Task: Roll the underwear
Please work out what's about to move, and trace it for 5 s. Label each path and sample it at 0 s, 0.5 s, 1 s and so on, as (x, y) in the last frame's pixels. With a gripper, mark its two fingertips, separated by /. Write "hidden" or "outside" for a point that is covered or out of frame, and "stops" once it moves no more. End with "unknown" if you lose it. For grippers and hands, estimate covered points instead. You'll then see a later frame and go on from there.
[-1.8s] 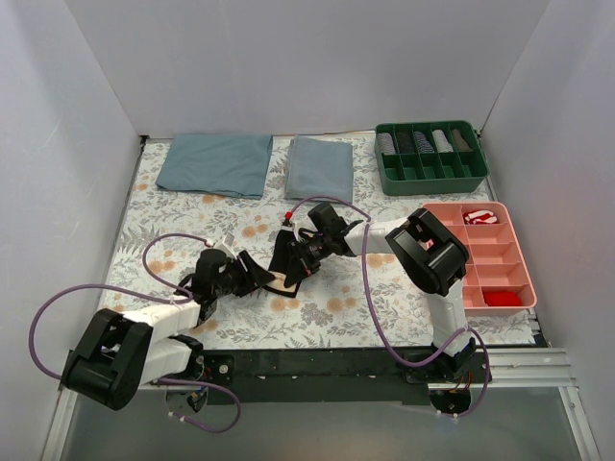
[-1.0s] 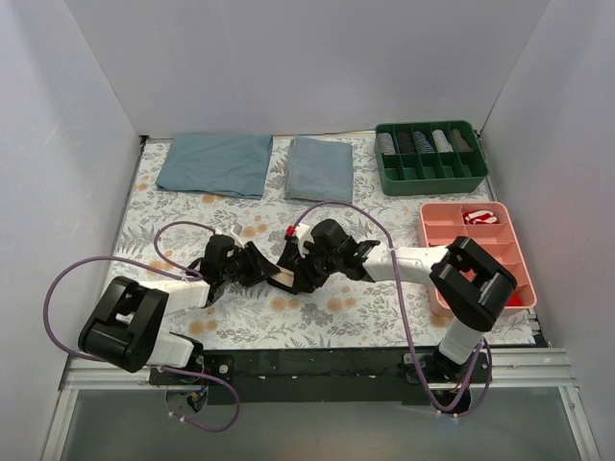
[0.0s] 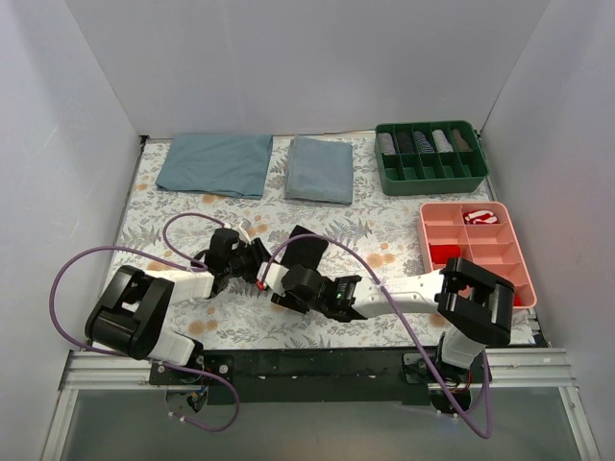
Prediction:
black underwear: (299, 261) (298, 259) (297, 259) (294, 258) (293, 257) (293, 256) (291, 257) (285, 261) (281, 263) (281, 261) (282, 258)
robot's left gripper: (276, 273)/(284, 269) (277, 273)/(284, 269) (277, 273)/(285, 269) (275, 273)/(284, 269) (277, 272)/(286, 267) (277, 272)/(286, 267) (270, 271)/(284, 264) (245, 273)/(263, 260) (242, 276)/(260, 263) (248, 280)/(265, 269) (250, 284)/(266, 272)
robot's right gripper: (289, 296)/(295, 282) (291, 294)/(294, 282) (292, 288)/(293, 285) (290, 292)/(294, 280) (294, 291)/(297, 276) (292, 281)/(294, 274) (284, 284)/(284, 282) (273, 292)/(274, 290) (274, 286)/(274, 285) (277, 275)/(278, 275) (282, 272)/(282, 272)

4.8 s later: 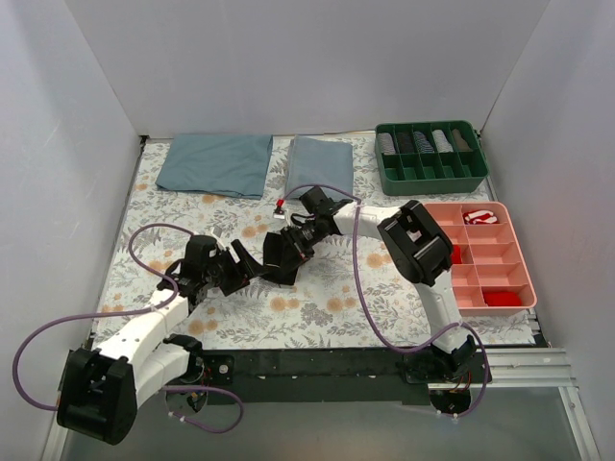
black underwear: (282, 258) (282, 258) (283, 257) (275, 263) (269, 259) (271, 260) (273, 261) (273, 261) (274, 263) stops
robot's left gripper: (249, 281)/(266, 269) (253, 279)/(269, 268) (255, 272)/(270, 261) (242, 264)/(259, 251) (241, 275)/(258, 261) stops
robot's right gripper: (280, 274)/(281, 274) (282, 271)/(282, 271) (283, 268)/(284, 268) (272, 274)/(273, 274) (267, 269)/(267, 268) (271, 270)/(272, 270) (273, 270)/(279, 267) (271, 271)/(278, 266) (267, 272)/(272, 267) (269, 275)/(269, 275) (270, 275)/(270, 275)

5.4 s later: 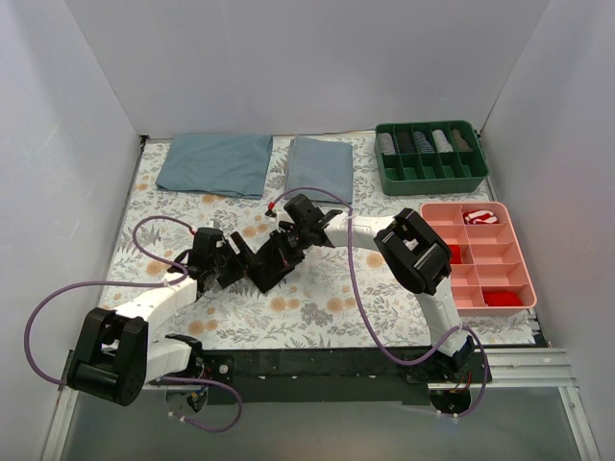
robot's left gripper: (242, 273)/(260, 260) (248, 263)/(259, 255) (251, 264)/(264, 255) (259, 265)/(264, 261) (262, 271)/(267, 268) stops
robot's right gripper: (270, 274)/(270, 274) (271, 274)/(271, 274) (272, 275)/(272, 275) (272, 275)/(273, 275) (286, 260)/(294, 255) (271, 288)/(279, 277) (260, 295)/(268, 284) (259, 292)/(267, 281) (266, 286)/(266, 286) (259, 293)/(272, 276) (267, 288)/(281, 272)

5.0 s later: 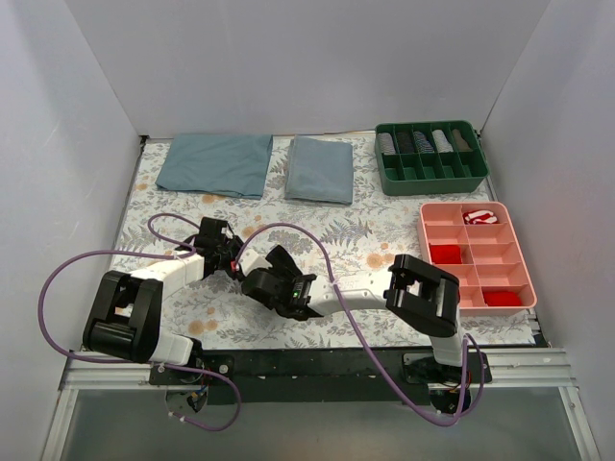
black underwear: (275, 270) (275, 270) (275, 269) (275, 268) (275, 268) (277, 268) (279, 269) (284, 269) (290, 269) stops
robot's left gripper: (260, 272)/(265, 267) (260, 272)/(265, 267) (257, 270)/(262, 265) (246, 266)/(257, 255) (246, 269)/(260, 256) (252, 268)/(265, 257) (255, 269)/(264, 260) (265, 267)/(274, 260) (273, 265)/(282, 259) stops
robot's right gripper: (267, 288)/(281, 272) (272, 282)/(273, 280) (271, 279)/(272, 278) (273, 277)/(274, 276) (274, 277)/(274, 276) (276, 277)/(277, 277) (278, 276)/(279, 276) (278, 276)/(288, 277) (282, 277)/(301, 268) (274, 276)/(293, 263) (286, 277)/(292, 273)

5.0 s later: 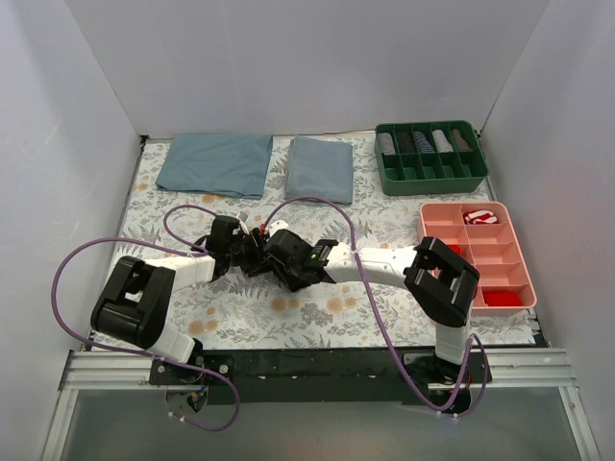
black underwear: (291, 271) (295, 273) (298, 274) (299, 275) (302, 275) (306, 276) stops
robot's left gripper: (273, 267)/(282, 261) (270, 272)/(283, 263) (269, 264)/(283, 254) (273, 274)/(287, 265) (283, 273)/(293, 266) (291, 274)/(302, 269) (292, 273)/(304, 268) (293, 273)/(305, 268) (290, 274)/(305, 267) (292, 269)/(307, 263) (301, 268)/(309, 264)
robot's right gripper: (286, 277)/(292, 273) (296, 279)/(296, 279) (301, 279)/(301, 279) (300, 280)/(300, 280) (299, 281)/(305, 281) (302, 289)/(317, 282) (301, 280)/(317, 269) (313, 280)/(314, 279) stops

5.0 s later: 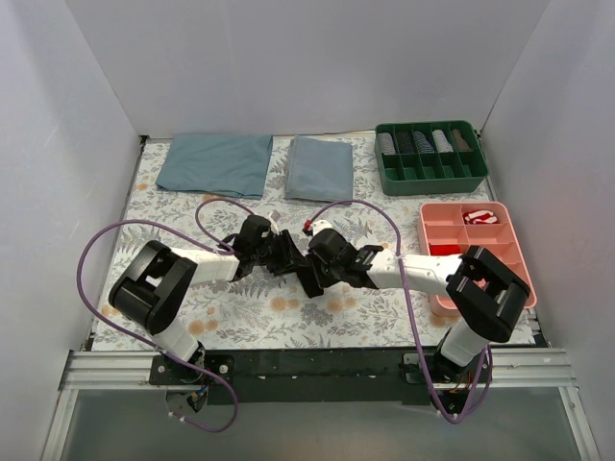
black underwear: (309, 277) (310, 277) (303, 278) (300, 276) (298, 271) (295, 266) (316, 263) (348, 226) (394, 186) (428, 165) (418, 159)
robot's left gripper: (301, 267)/(309, 264) (302, 268)/(310, 264) (298, 267)/(306, 263) (298, 267)/(306, 263) (299, 267)/(307, 263) (301, 264)/(308, 261) (280, 251)/(300, 240) (267, 237)/(287, 224) (269, 245)/(294, 231) (269, 246)/(295, 234) (267, 249)/(294, 237)
robot's right gripper: (317, 278)/(317, 278) (320, 278)/(333, 271) (302, 286)/(317, 274) (302, 290)/(317, 277) (306, 290)/(319, 277) (312, 284)/(321, 278) (327, 277)/(335, 272) (347, 239)/(357, 236) (400, 178)/(411, 177) (429, 164)/(439, 163) (416, 161)/(426, 159)

